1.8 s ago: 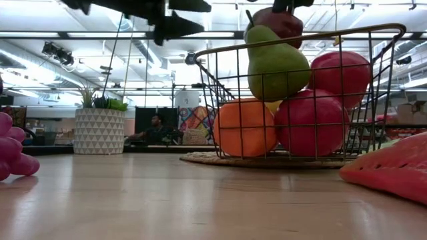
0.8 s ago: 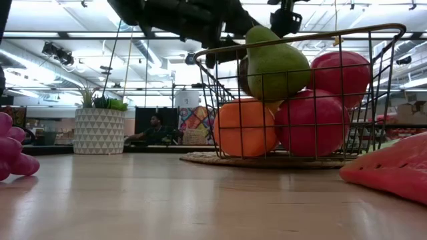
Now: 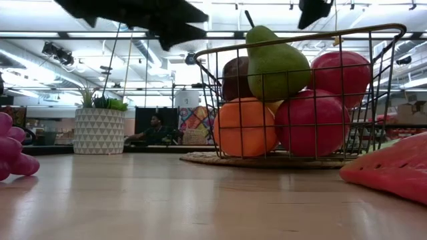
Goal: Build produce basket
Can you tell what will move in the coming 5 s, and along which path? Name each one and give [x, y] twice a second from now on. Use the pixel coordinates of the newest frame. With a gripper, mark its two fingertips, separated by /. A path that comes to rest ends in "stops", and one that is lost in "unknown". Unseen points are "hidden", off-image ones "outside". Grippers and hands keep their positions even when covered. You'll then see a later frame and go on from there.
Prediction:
robot's left gripper: [210, 36]/[211, 21] [167, 16]/[163, 0] [153, 16]/[148, 2] outside outside stops
robot's right gripper: outside/[299, 28] outside/[342, 27] outside outside outside outside/[365, 2] outside/[361, 32] outside/[350, 17] outside/[403, 82] outside/[387, 139] outside/[387, 184]

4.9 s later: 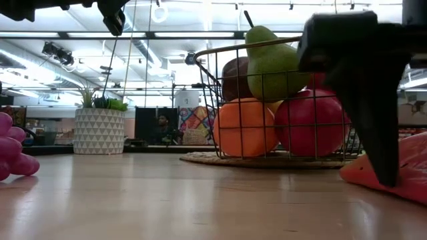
watermelon slice: [398, 168] [396, 169] [380, 95] [284, 17] [269, 3] [275, 5] [278, 6] hidden hidden hidden hidden
robot's right gripper: outside/[382, 177] outside/[398, 187] outside/[324, 108] outside outside outside [271, 19]/[268, 30] [294, 79]/[295, 86] [300, 76]/[297, 90] [298, 48]/[298, 64] [335, 50]/[334, 59]

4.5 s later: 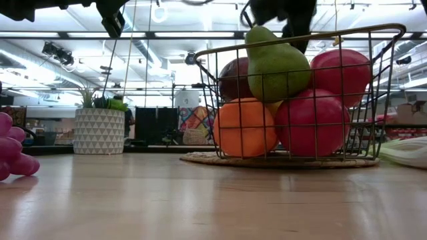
pale green celery bunch: [406, 151] [406, 151] [406, 151] [406, 151] [406, 151] [406, 151] [406, 151] [406, 151] [406, 142] [408, 118] [409, 94]
wire basket: [299, 97] [299, 97] [299, 97] [299, 97] [299, 97] [299, 97] [299, 97] [299, 97] [297, 96] [293, 96] [289, 95]
green pear: [276, 66] [276, 66] [276, 66] [276, 66] [276, 66] [276, 66] [276, 66] [276, 66] [275, 66] [270, 67] [266, 68]
orange: [246, 127] [246, 127] [246, 127] [246, 127] [246, 127] [246, 127] [246, 127] [246, 127] [244, 127] [240, 128] [236, 128]
robot's right gripper: [298, 48]/[298, 64] [335, 50]/[334, 59] [375, 85]/[387, 83] [397, 99]/[413, 94] [399, 114]/outside [400, 122]/outside outside outside outside/[412, 138] outside/[415, 152] outside

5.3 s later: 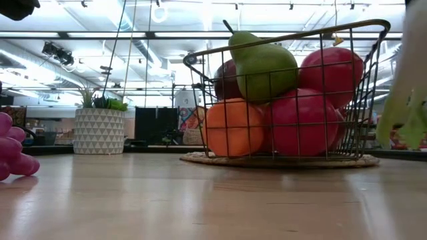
pale green celery bunch: [410, 80] [390, 50] [383, 20] [270, 13] [278, 28] [256, 28] [262, 27] [281, 27] [303, 29] [307, 29] [307, 29]
red pomegranate: [302, 123] [302, 123] [302, 123] [302, 123] [302, 123] [302, 123] [302, 123] [306, 123] [316, 122] stops
robot's right gripper: outside/[416, 38] outside outside outside outside outside outside [299, 34]/[272, 23] [330, 40]/[288, 28] outside outside

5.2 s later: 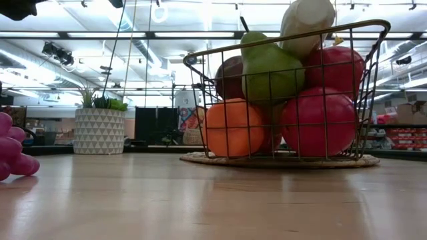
robot's left gripper: outside outside outside outside outside outside [144, 37]/[135, 19] [39, 59]/[23, 25] outside outside outside
robot's right gripper: outside outside outside outside/[338, 7] [366, 6]/[341, 31] [350, 35]/[334, 57] stops

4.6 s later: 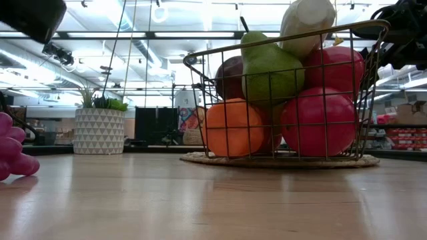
purple grape bunch: [12, 149] [15, 148] [17, 149] [18, 149] [9, 142] [59, 87] [108, 31] [137, 5] [171, 2] [188, 3] [185, 4]
robot's left gripper: outside outside outside outside outside [42, 55]/[34, 55] [105, 14]/[100, 16] outside outside outside outside

